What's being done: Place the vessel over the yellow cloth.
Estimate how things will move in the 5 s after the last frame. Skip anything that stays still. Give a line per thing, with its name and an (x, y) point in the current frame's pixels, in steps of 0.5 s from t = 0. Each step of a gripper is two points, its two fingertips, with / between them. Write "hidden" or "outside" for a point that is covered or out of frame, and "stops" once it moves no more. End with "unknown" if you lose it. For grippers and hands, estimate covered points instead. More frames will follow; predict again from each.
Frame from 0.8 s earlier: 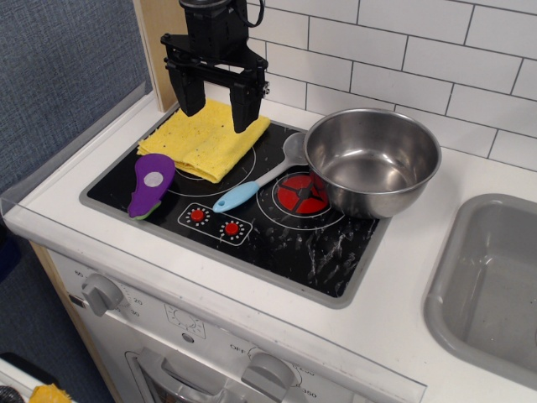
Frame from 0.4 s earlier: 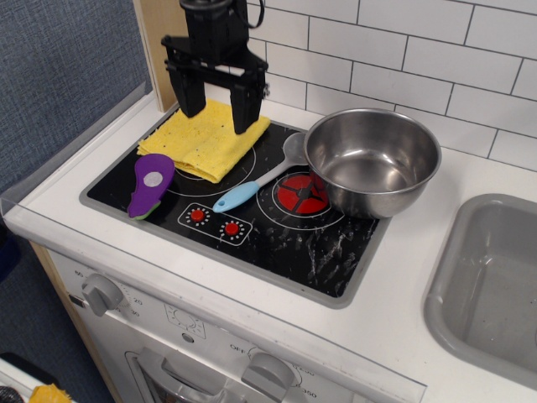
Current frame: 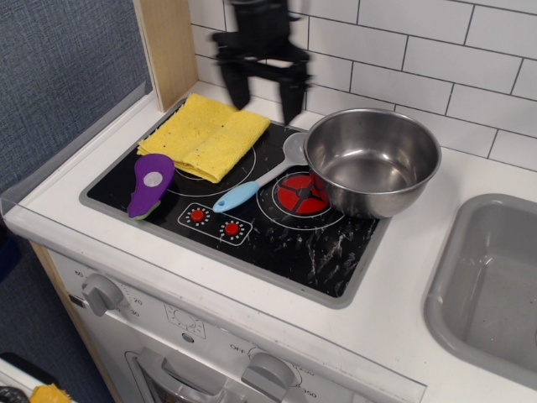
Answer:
steel bowl: (373, 163) (373, 163) (373, 163) (380, 170) (384, 157) (343, 129) (282, 115) (220, 101) (206, 107) (203, 113) (203, 113)
black gripper: (240, 108)/(289, 123) (289, 120)/(337, 137) (301, 137)/(341, 154) (312, 154)/(334, 164) (318, 144)/(327, 147) (281, 118)/(289, 121) (222, 107)/(231, 111) (164, 97)/(173, 100) (147, 103)/(164, 107) (143, 97)/(178, 105) (169, 51)/(212, 68)

